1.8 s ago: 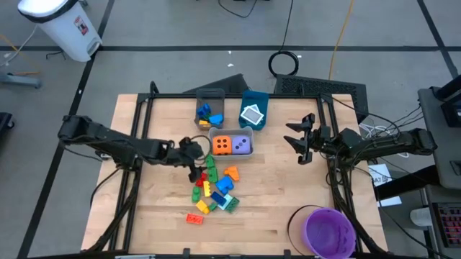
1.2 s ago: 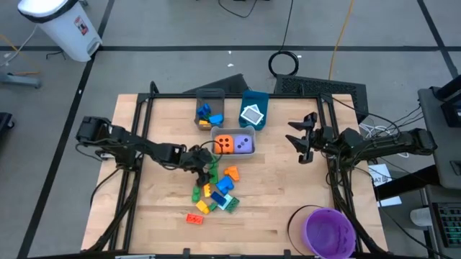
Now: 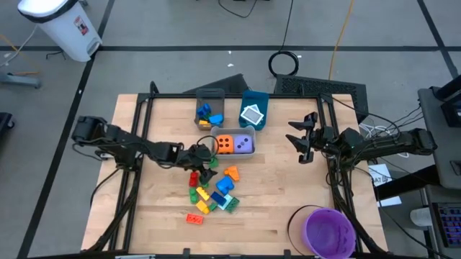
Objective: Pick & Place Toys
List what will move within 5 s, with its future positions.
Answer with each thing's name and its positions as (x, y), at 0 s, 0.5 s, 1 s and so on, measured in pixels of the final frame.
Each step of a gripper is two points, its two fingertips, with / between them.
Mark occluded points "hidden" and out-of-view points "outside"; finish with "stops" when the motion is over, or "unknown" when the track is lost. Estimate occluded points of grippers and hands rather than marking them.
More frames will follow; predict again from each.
green toy brick: (212, 162) (212, 162) (211, 163) (209, 163) (205, 163) (199, 164) hidden hidden hidden hidden hidden
robot's left gripper: (211, 161)/(217, 173) (213, 159)/(219, 173) (212, 156)/(217, 170) (212, 155)/(216, 169) (200, 157)/(207, 170) (195, 154)/(203, 166) (189, 154)/(197, 168) (188, 152)/(197, 164) (186, 155)/(195, 166) (183, 159)/(192, 169) (184, 162)/(189, 168)

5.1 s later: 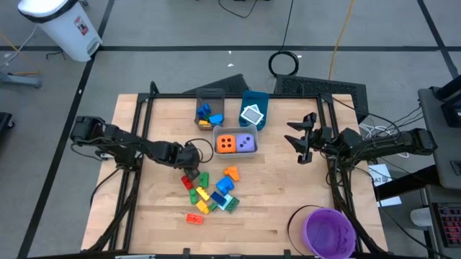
green toy brick: hidden (206, 134) (211, 108) (214, 112) stops
green toy brick: (204, 179) (204, 179) (204, 179) (204, 179) (204, 179) (204, 179) hidden hidden (213, 121) (214, 109) (214, 108)
robot's left gripper: (185, 161)/(189, 167) (204, 130)/(209, 136) (209, 107)/(216, 111) (215, 112)/(225, 119) (217, 157)/(222, 170) (202, 168)/(211, 179) (200, 171)/(208, 180) (206, 157)/(210, 163) (206, 113)/(212, 117) (207, 101)/(215, 105) (207, 111)/(217, 120)

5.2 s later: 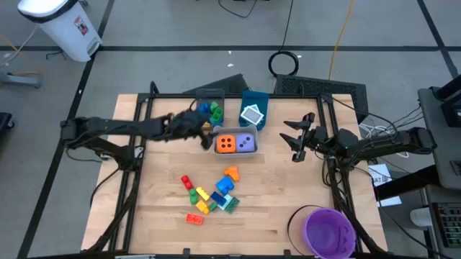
orange toy brick: (232, 173) (232, 173) (232, 173) (232, 173) (232, 174) (240, 173) (253, 169) (253, 169) (251, 168) (249, 166) (244, 157)
robot's left gripper: (210, 121)/(218, 133) (205, 132)/(208, 150) (208, 134)/(211, 152) (212, 135)/(215, 154) (212, 135)/(215, 153) (212, 136)/(215, 153) (212, 136)/(215, 153) (212, 135)/(215, 153) (212, 136)/(215, 153) (217, 137)/(221, 152) (236, 143)/(239, 157)
robot's right gripper: (281, 132)/(284, 122) (280, 133)/(282, 124) (274, 145)/(275, 134) (246, 185)/(244, 171) (236, 187)/(235, 175) (250, 189)/(247, 179) (254, 177)/(257, 165) (254, 174)/(259, 161) (256, 171)/(257, 165) (250, 169)/(251, 164) (243, 156)/(244, 151)

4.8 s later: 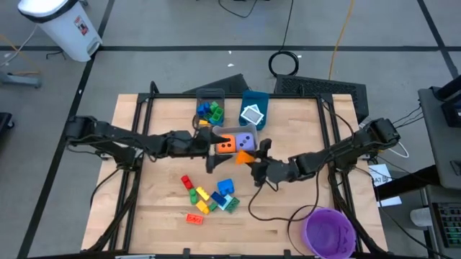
orange toy brick: (244, 158) (244, 155) (243, 154) (226, 120) (210, 108) (207, 109) stops
robot's left gripper: (229, 141)/(232, 156) (243, 146)/(245, 160) (244, 149)/(245, 156) (229, 120)/(233, 124) (203, 100)/(208, 102) (204, 105)/(215, 113) (212, 129)/(216, 143) (217, 151)/(216, 168) (223, 154)/(223, 171) (217, 166)/(217, 181) (224, 171)/(226, 184)
robot's right gripper: (244, 159)/(245, 154) (243, 156)/(244, 151) (242, 156)/(243, 150) (249, 160)/(251, 151) (251, 164)/(253, 153) (252, 163)/(253, 152) (252, 163)/(253, 152) (252, 163)/(253, 152) (253, 170)/(253, 160) (258, 173)/(258, 163) (257, 172)/(257, 162)

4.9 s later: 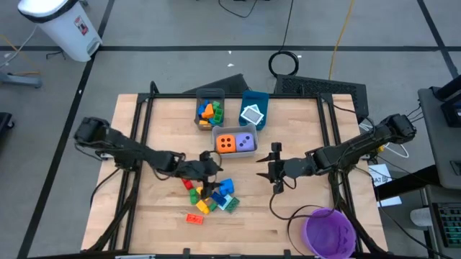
bright blue toy brick: (225, 187) (225, 186) (225, 183) (218, 155) (211, 126) (205, 106) (202, 111) stops
robot's left gripper: (223, 171)/(224, 184) (227, 179)/(227, 191) (224, 178)/(225, 187) (226, 169)/(228, 176) (206, 118)/(212, 123) (201, 102)/(210, 105) (208, 117)/(216, 125) (201, 141)/(210, 157) (202, 137)/(212, 152) (206, 133)/(216, 147) (206, 133)/(216, 147)
robot's right gripper: (257, 172)/(257, 162) (257, 172)/(257, 162) (257, 172)/(257, 162) (257, 172)/(257, 162) (256, 172)/(256, 162) (256, 172)/(256, 162) (256, 172)/(256, 162) (249, 186)/(248, 176) (237, 210)/(232, 197) (235, 210)/(230, 199) (232, 202)/(229, 194)

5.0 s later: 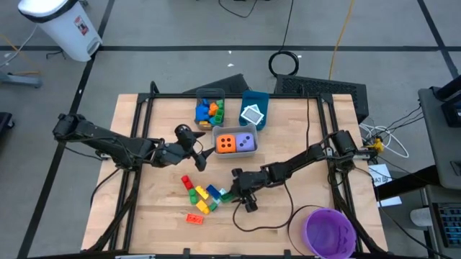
dark green flat brick: (228, 197) (228, 196) (235, 186) (240, 171) (242, 160) (243, 153) (242, 151) (239, 150) (236, 151) (237, 147) (236, 145)
robot's left gripper: (206, 133)/(216, 147) (206, 133)/(216, 147) (206, 134)/(216, 146) (209, 133)/(220, 143) (233, 141)/(240, 153) (237, 143)/(243, 155) (239, 149)/(241, 153) (237, 146)/(239, 149) (234, 144)/(235, 148) (234, 144)/(236, 147) (231, 139)/(233, 142)
robot's right gripper: (232, 202)/(229, 194) (231, 199)/(230, 196) (239, 190)/(238, 187) (242, 171)/(242, 167) (248, 154)/(249, 152) (244, 154)/(245, 151) (244, 152)/(245, 149) (241, 161)/(242, 157) (240, 163)/(240, 159) (240, 164)/(242, 154) (243, 172)/(248, 159)

